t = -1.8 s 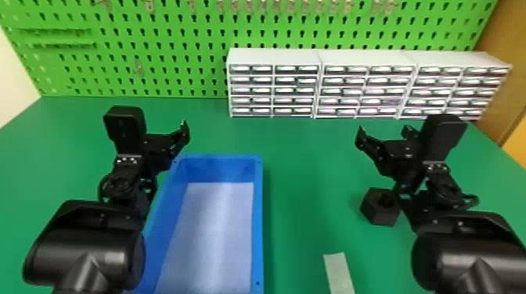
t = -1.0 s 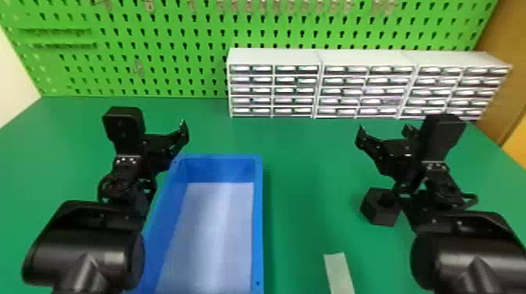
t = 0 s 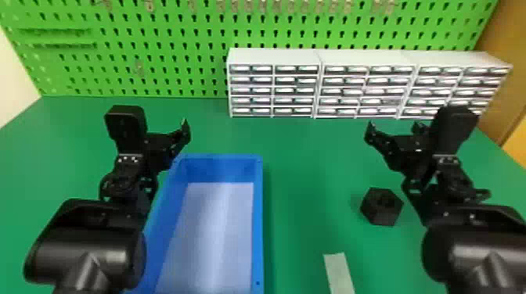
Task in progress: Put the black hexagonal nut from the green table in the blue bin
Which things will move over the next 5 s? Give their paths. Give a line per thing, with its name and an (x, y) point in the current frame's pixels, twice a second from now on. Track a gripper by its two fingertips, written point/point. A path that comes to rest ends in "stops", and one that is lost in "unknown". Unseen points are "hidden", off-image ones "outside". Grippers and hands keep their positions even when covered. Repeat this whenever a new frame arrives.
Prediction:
black hexagonal nut: (381, 207) (381, 207) (381, 207) (381, 207) (381, 207) (381, 207) (381, 209) (381, 209) (382, 201) (378, 170) (335, 145)
robot's left gripper: (145, 118)/(186, 121) (145, 118)/(186, 121) (145, 118)/(186, 121) (144, 119)/(185, 121) (143, 119)/(184, 122) (138, 121)/(179, 124) (134, 121)/(175, 124) (135, 120)/(176, 123) (134, 120)/(176, 123) (127, 120)/(169, 122) (121, 119)/(163, 121)
robot's right gripper: (372, 120)/(413, 120) (390, 121)/(433, 119) (396, 140)/(437, 138) (379, 169)/(416, 165) (381, 186)/(415, 180) (381, 196)/(413, 190) (381, 202)/(410, 196) (387, 204)/(397, 202) (390, 200)/(397, 198) (392, 161)/(399, 159) (350, 120)/(357, 117)

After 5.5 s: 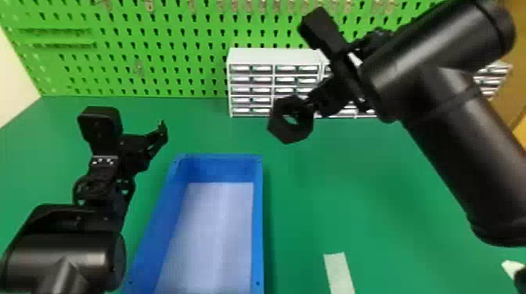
black hexagonal nut: (291, 120) (242, 149) (210, 187) (201, 214) (200, 231) (204, 242) stops
robot's right gripper: (294, 111)/(300, 106) (244, 138)/(249, 132) (212, 175)/(217, 169) (202, 202)/(207, 195) (202, 218)/(206, 212) (202, 224)/(209, 212) (200, 229)/(217, 202) (204, 194)/(224, 170) (224, 139)/(247, 122) (271, 98)/(296, 87) (309, 88)/(336, 81)

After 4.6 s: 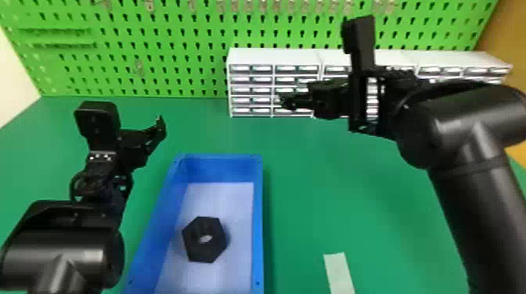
robot's left gripper: (118, 114)/(162, 116) (120, 113)/(163, 116) (124, 111)/(167, 115) (128, 114)/(170, 117) (129, 118)/(170, 120) (129, 122)/(170, 124) (130, 120)/(171, 122) (133, 118)/(174, 120) (133, 117)/(174, 120) (134, 117)/(175, 120) (137, 117)/(178, 120)
robot's right gripper: (279, 95)/(305, 85) (318, 87)/(346, 80) (353, 87)/(384, 83) (360, 107)/(393, 105) (359, 113)/(393, 112) (359, 116)/(393, 115) (360, 118)/(393, 118) stops

